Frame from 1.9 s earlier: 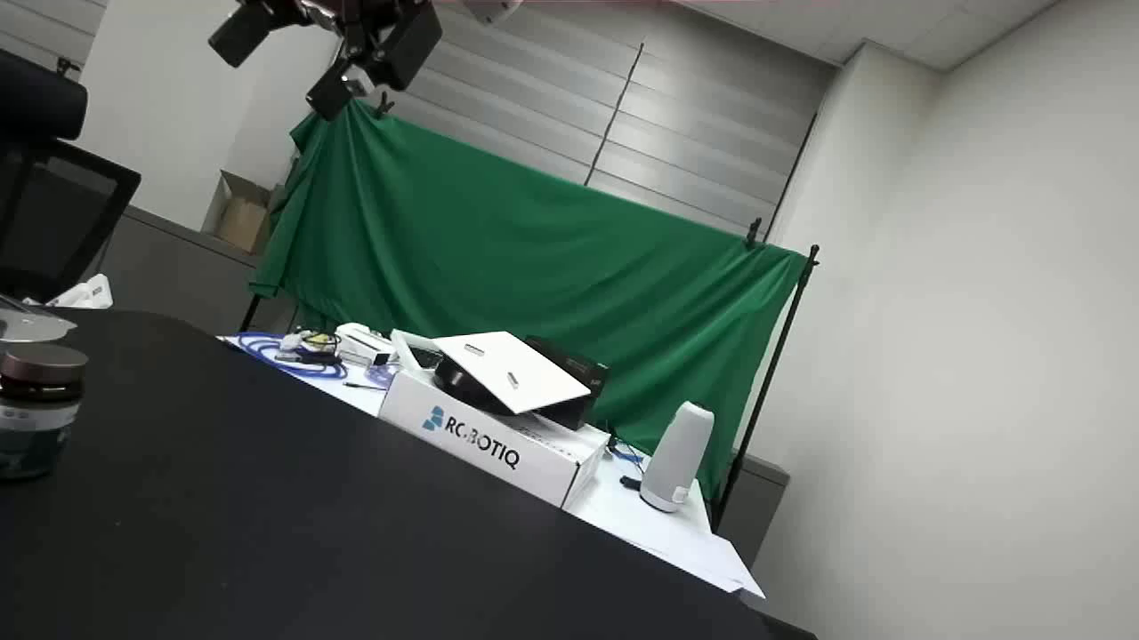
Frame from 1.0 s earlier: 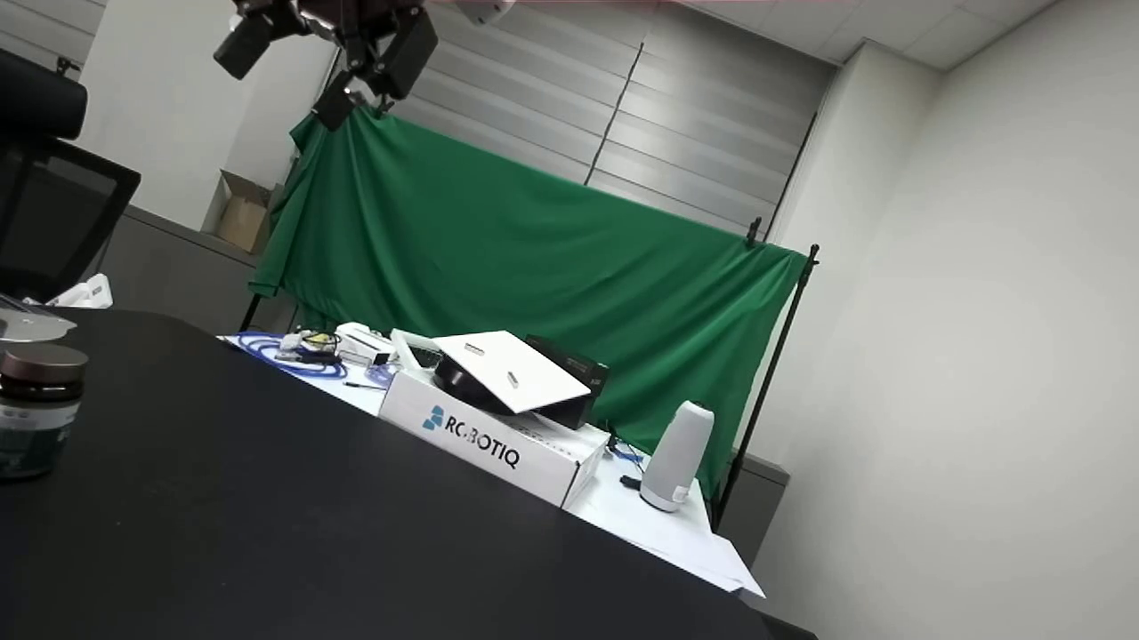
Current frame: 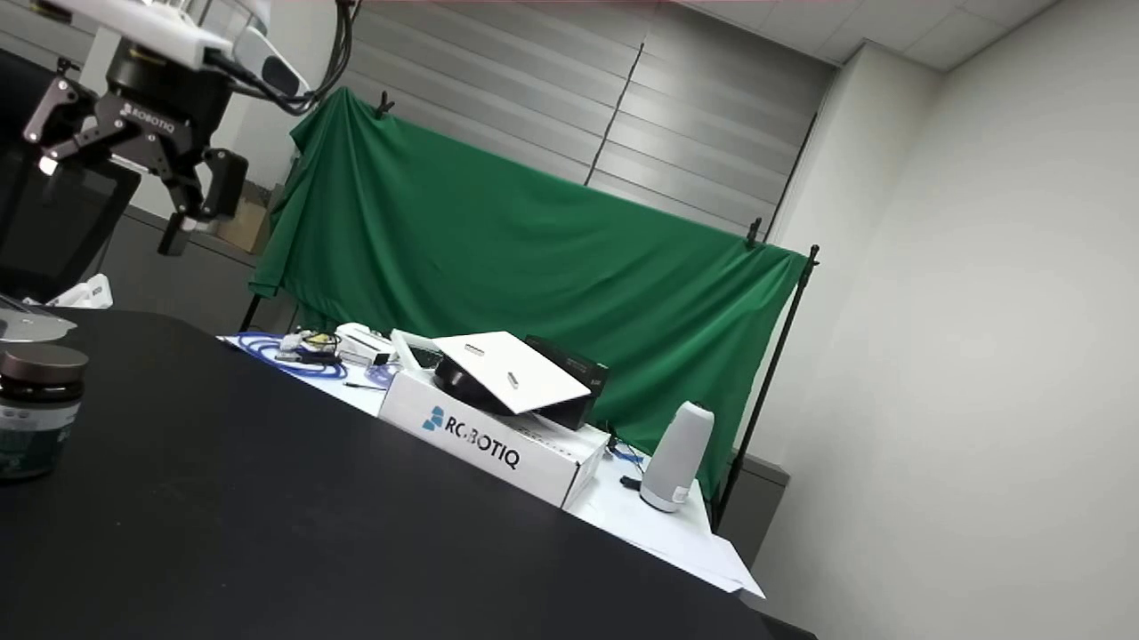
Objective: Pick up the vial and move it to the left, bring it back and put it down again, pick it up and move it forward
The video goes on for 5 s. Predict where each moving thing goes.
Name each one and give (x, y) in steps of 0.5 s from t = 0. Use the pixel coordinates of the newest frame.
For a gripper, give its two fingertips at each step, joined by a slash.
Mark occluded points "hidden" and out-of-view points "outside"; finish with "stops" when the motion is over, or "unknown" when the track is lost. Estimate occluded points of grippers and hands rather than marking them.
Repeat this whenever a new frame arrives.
brown vial with green label: (34, 411) (34, 411) (34, 411) (34, 411) (35, 411) (36, 403) (25, 360) (25, 329) (27, 327) (147, 304) (176, 284)
gripper: (167, 252)/(63, 210) (111, 310)/outside (88, 340)/outside (100, 360)/outside (98, 374)/(1, 351) (85, 377)/(11, 359) (70, 313)/outside (74, 294)/outside (76, 294)/outside (190, 275)/(128, 260) (221, 261)/(171, 250)

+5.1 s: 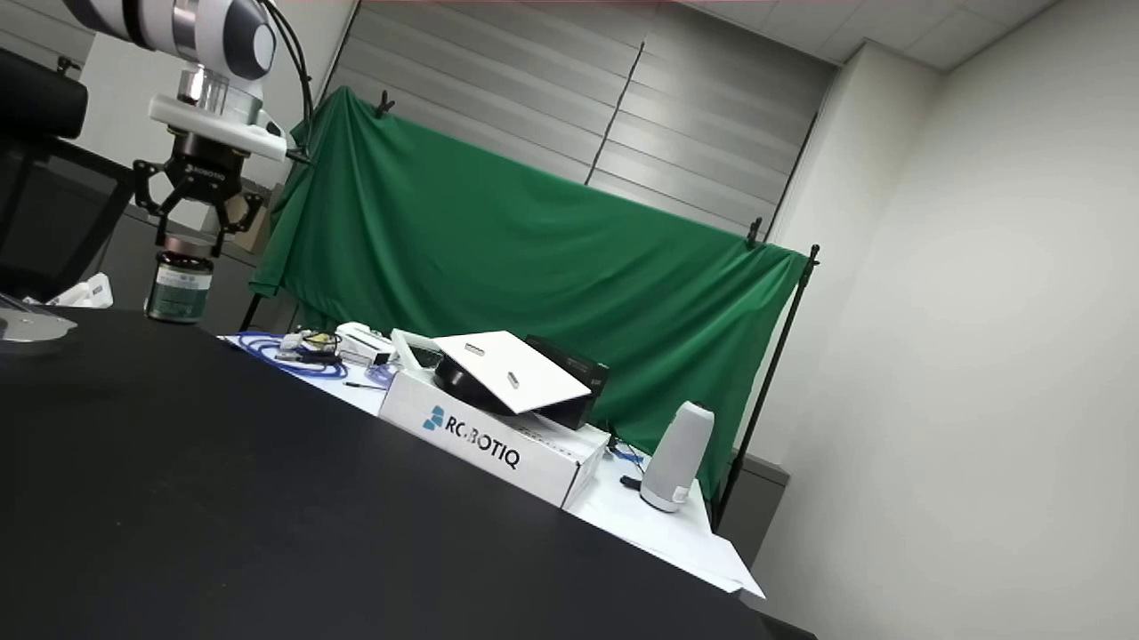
brown vial with green label: (182, 279) (152, 272) (144, 272) (109, 278) (70, 285) (46, 292) stops
gripper: (213, 257)/(164, 247) (179, 249)/(129, 239) (181, 249)/(132, 239) (138, 255)/(87, 245) (105, 266)/(52, 256) (83, 268)/(28, 257) (96, 258)/(11, 239) (108, 238)/(25, 218) (111, 233)/(28, 213) (108, 241)/(24, 222) (100, 256)/(15, 236)

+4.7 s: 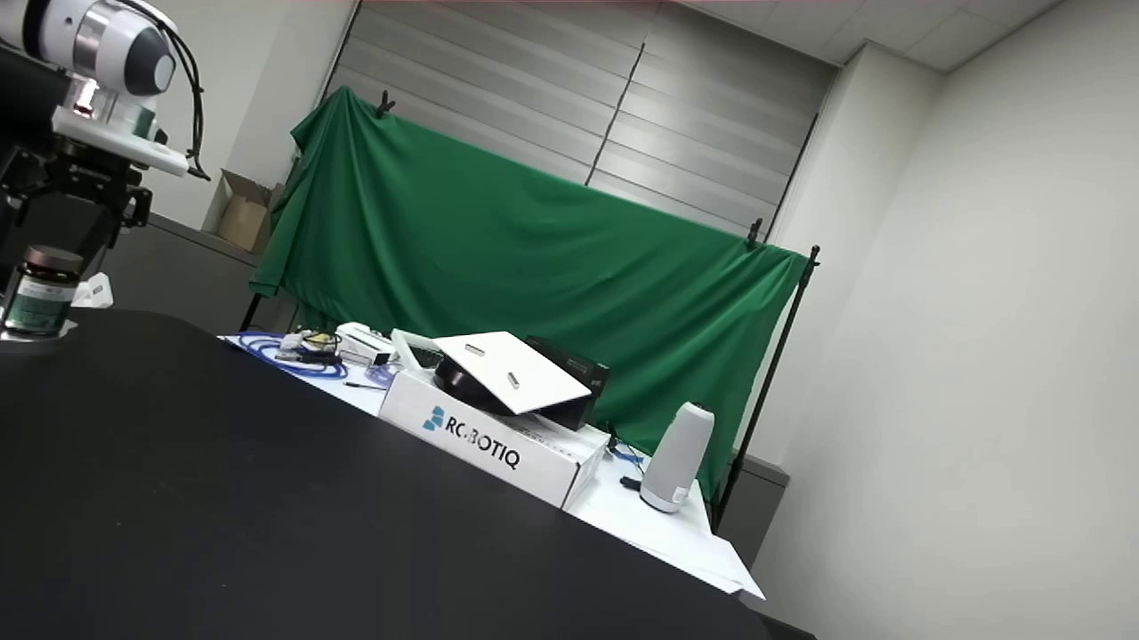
brown vial with green label: (43, 292) (43, 292) (43, 292) (43, 292) (69, 282) (108, 267) (143, 269) (175, 286) (186, 294) (194, 302) (277, 344)
gripper: (105, 247)/(21, 227) (98, 258)/(14, 238) (92, 265)/(11, 247) (79, 268)/(24, 256) (93, 249)/(39, 237) (134, 230)/(82, 218) (180, 242)/(126, 229) (205, 257)/(148, 244) (220, 267)/(161, 253) (223, 271)/(164, 257) (316, 318)/(267, 308)

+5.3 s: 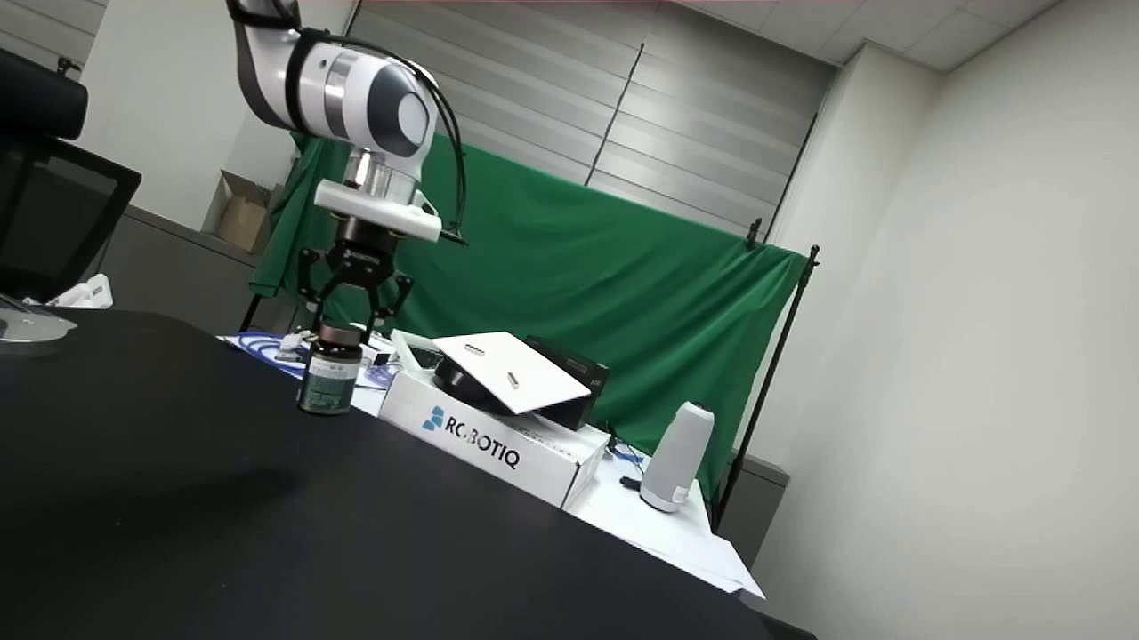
brown vial with green label: (331, 372) (328, 375) (349, 393) (397, 425) (425, 440) (431, 464) stops
gripper: (362, 343)/(317, 334) (359, 349)/(315, 339) (382, 368)/(339, 358) (425, 402)/(386, 391) (456, 417)/(418, 407) (460, 443)/(422, 433) (468, 440)/(420, 426) (484, 384)/(427, 370) (497, 364)/(439, 351) (492, 380)/(433, 369) (482, 398)/(423, 388)

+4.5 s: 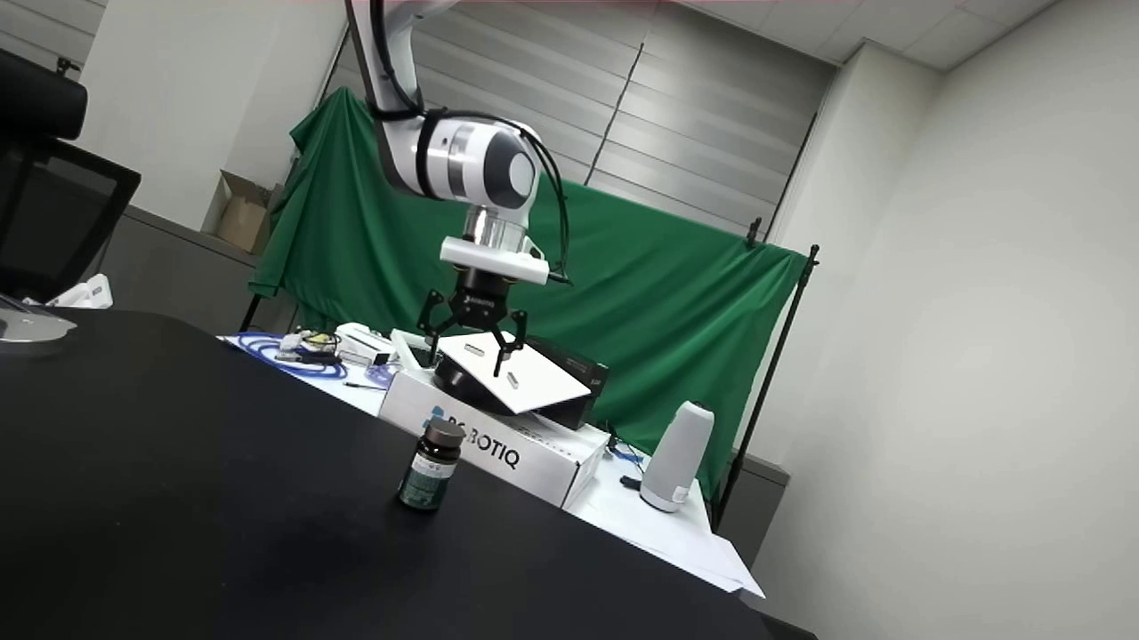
brown vial with green label: (431, 466) (431, 466) (431, 466) (431, 466) (440, 468) (451, 472) (463, 475) stops
gripper: (493, 378)/(434, 367) (483, 397)/(423, 387) (481, 416)/(422, 407) (481, 431)/(421, 420) (469, 438)/(429, 430) (466, 431)/(453, 429) (464, 435)/(444, 431) (476, 439)/(426, 428) (492, 437)/(432, 425) (513, 445)/(453, 432) (512, 450)/(454, 433)

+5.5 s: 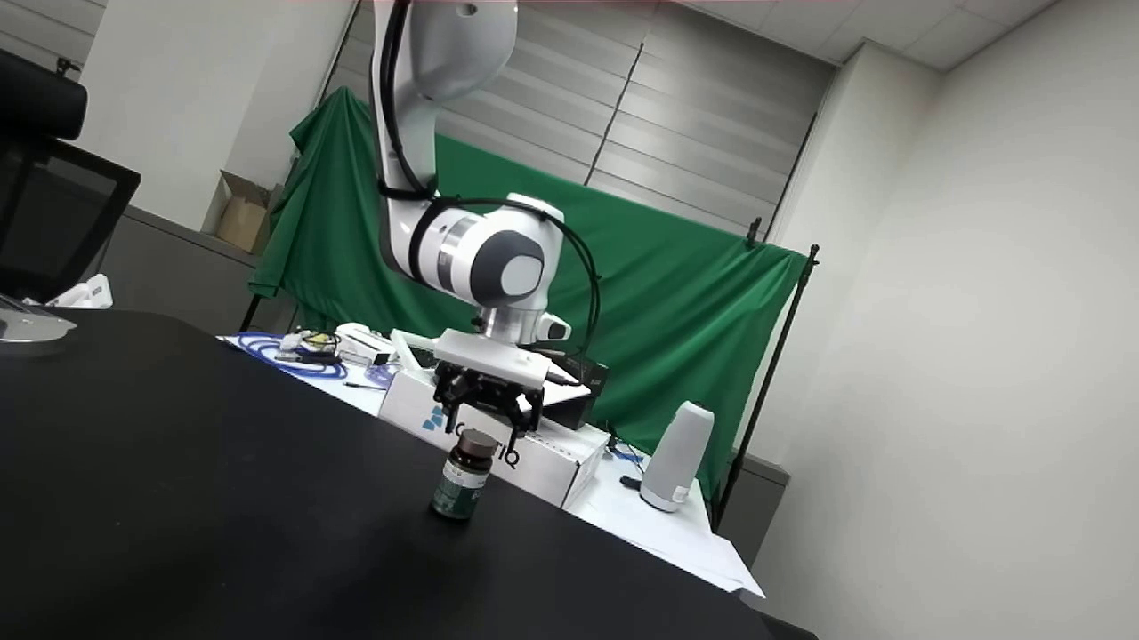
brown vial with green label: (464, 476) (465, 475) (445, 453) (401, 398) (357, 342) (292, 329) (243, 350) (232, 360) (236, 380) (239, 433) (237, 462)
gripper: (509, 452)/(452, 435) (495, 460)/(459, 449) (474, 440)/(438, 429) (442, 358)/(403, 349) (393, 309)/(348, 300) (333, 301)/(277, 289) (285, 327)/(223, 308) (284, 326)/(222, 308) (291, 352)/(227, 337) (293, 402)/(227, 386) (285, 446)/(218, 429)

